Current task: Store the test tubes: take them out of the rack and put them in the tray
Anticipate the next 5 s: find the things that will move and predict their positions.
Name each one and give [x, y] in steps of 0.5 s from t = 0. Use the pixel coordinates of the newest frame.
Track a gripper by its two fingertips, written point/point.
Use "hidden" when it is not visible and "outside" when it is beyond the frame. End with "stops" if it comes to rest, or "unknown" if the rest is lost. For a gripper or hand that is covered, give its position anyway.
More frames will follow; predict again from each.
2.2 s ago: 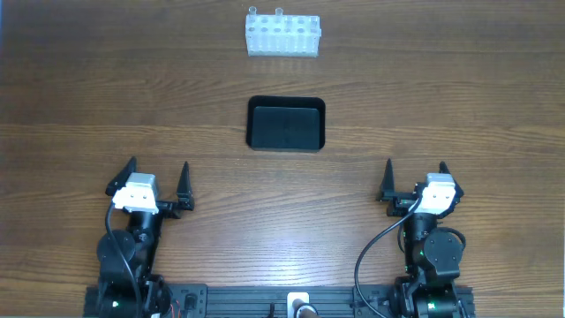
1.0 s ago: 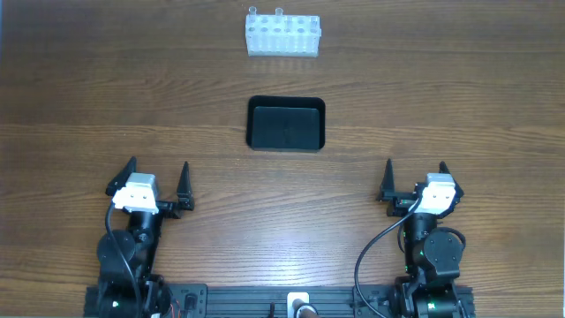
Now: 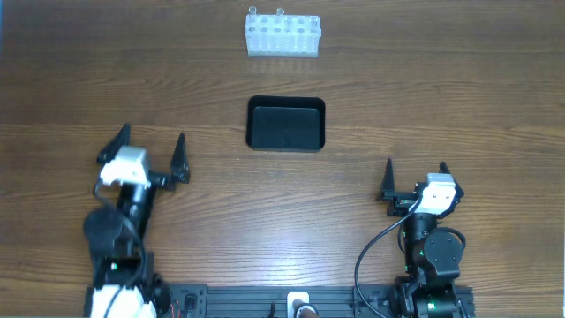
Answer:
robot's left gripper: [132, 122]/[183, 131] [190, 36]/[236, 48] [223, 4]/[264, 10] [233, 7]/[266, 11] [239, 11]/[261, 12] [244, 8]/[265, 10] [247, 8]/[265, 10] [250, 11]/[263, 12] [252, 10]/[259, 11] [254, 10]/[258, 10] outside

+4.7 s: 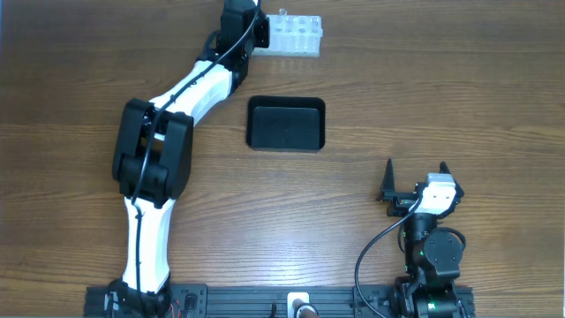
clear test tube: hidden hidden [261, 83] [261, 120] [261, 123] [261, 126] stops
robot's left gripper: [253, 5]/[258, 6] outside [256, 71]/[262, 70] [257, 100]/[261, 100] [260, 106]/[264, 105] [250, 98]/[268, 96] outside outside/[280, 8] outside/[281, 4] [252, 1]/[283, 10] [257, 2]/[288, 11]

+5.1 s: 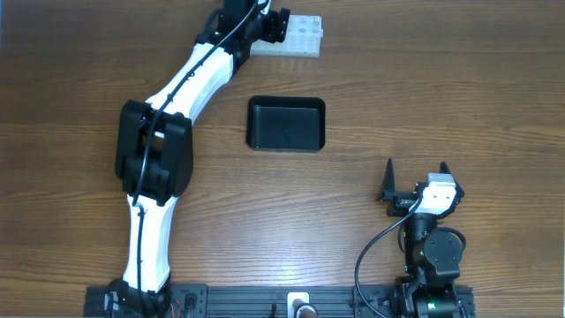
clear test tube: hidden hidden hidden hidden hidden hidden hidden [267, 103] [267, 113] [266, 120] [266, 126]
robot's left gripper: outside/[288, 10] [261, 0]/[289, 9] [271, 5]/[286, 10] [280, 8]/[289, 11] [283, 9]/[287, 11] [283, 6]/[286, 8] outside [275, 49]/[280, 49] [264, 87]/[268, 86] [264, 100]/[268, 100] [265, 104]/[269, 104]

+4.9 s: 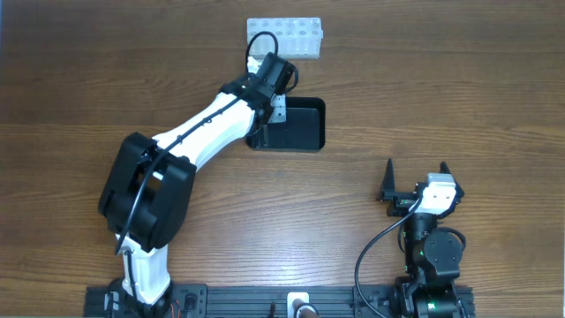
robot's left gripper: [264, 105]/[268, 105] [259, 97]/[277, 97] outside [122, 89]/[177, 88] [115, 140]/[166, 138] [131, 161]/[178, 159] stops
robot's right gripper: [392, 161]/[440, 163] [392, 161]/[440, 163] [392, 161]/[440, 163] [392, 161]/[440, 163] [392, 161]/[440, 163] [392, 161]/[440, 163] [392, 161]/[440, 163] [392, 161]/[440, 163] [392, 160]/[441, 163] [391, 139]/[439, 143] [316, 88]/[359, 78]

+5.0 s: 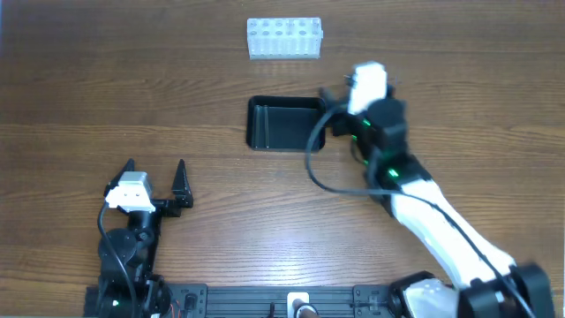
clear test tube: [302, 42] hidden hidden hidden hidden hidden hidden hidden hidden hidden [321, 87]
robot's right gripper: [316, 88]/[359, 78] [268, 54]/[305, 46] [263, 32]/[300, 25] [266, 24]/[303, 19] [269, 27]/[299, 23] [277, 26]/[295, 24] [283, 26]/[293, 25] [287, 25]/[293, 24] [288, 25]/[292, 24] outside [309, 58]/[311, 58]

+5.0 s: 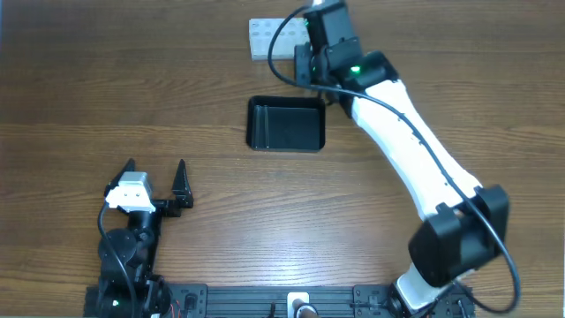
clear test tube: [321, 87] [303, 109] [292, 123] stops
robot's right gripper: [309, 58]/[311, 58] [293, 94]/[295, 94] [289, 100]/[294, 100] [287, 105]/[296, 105] [284, 88]/[300, 87] [297, 8]/[339, 2] [303, 17]/[341, 11] [304, 21]/[338, 16] [308, 20]/[331, 17] [309, 20]/[326, 18] [309, 20]/[323, 18]

